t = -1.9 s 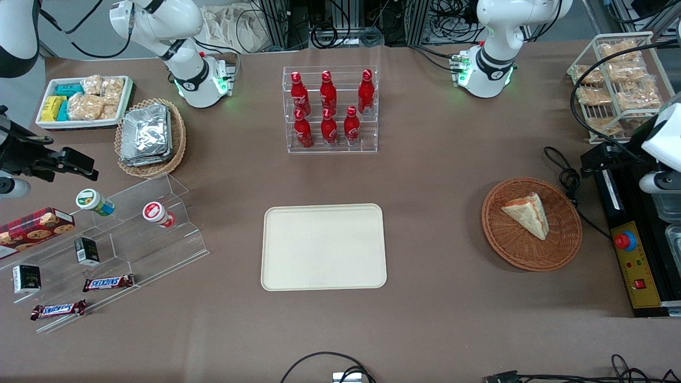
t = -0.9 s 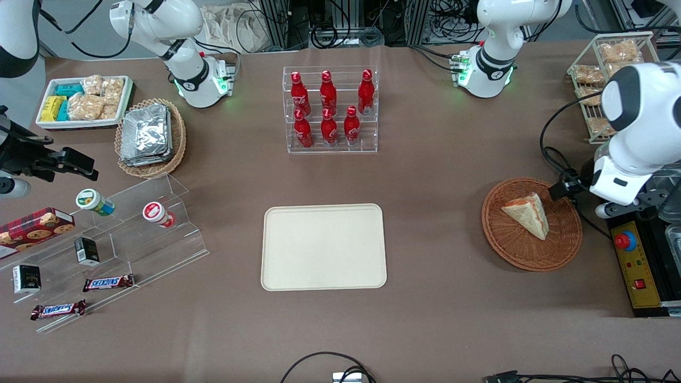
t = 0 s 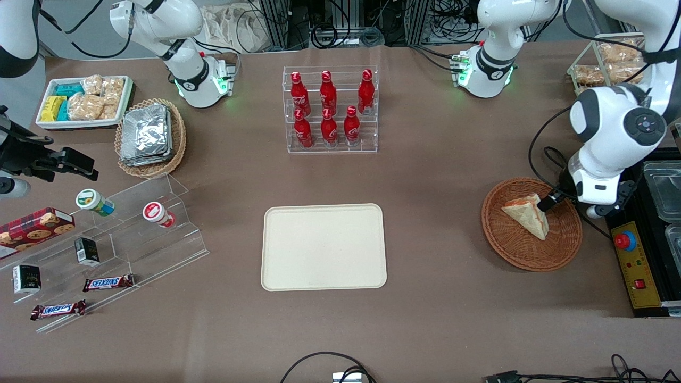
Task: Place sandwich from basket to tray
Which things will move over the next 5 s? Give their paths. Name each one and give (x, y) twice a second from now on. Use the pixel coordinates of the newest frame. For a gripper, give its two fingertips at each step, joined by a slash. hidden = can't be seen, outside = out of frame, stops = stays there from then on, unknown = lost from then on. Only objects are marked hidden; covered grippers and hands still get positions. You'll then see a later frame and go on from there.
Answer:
triangular sandwich: (528, 215) (528, 215) (528, 215) (528, 215) (527, 217) (518, 218) (506, 217) (493, 217) (449, 226) (406, 235) (380, 238)
gripper: (541, 209)/(562, 190) (531, 215)/(548, 196) (525, 219)/(540, 199) (523, 219)/(535, 202) (525, 217)/(531, 209) (520, 211)/(526, 208) (515, 204)/(522, 203) (493, 205)/(501, 205) (447, 213)/(455, 213) (408, 223)/(414, 223) (379, 231)/(385, 231)

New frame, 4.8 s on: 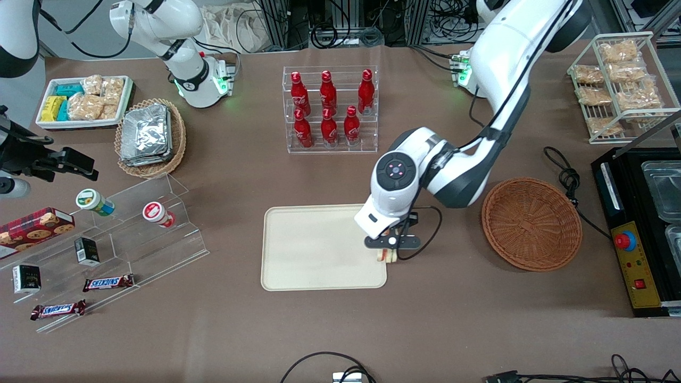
triangular sandwich: (387, 239) (370, 237) stops
gripper: (387, 228)/(393, 228) (371, 229)/(377, 229) (363, 229)/(369, 229) (359, 229)/(373, 229) (352, 236)/(381, 232) (384, 255)/(414, 245) (441, 260)/(475, 245) (495, 251)/(533, 236) (521, 244)/(560, 230) (576, 224)/(618, 214) (603, 188)/(650, 183)

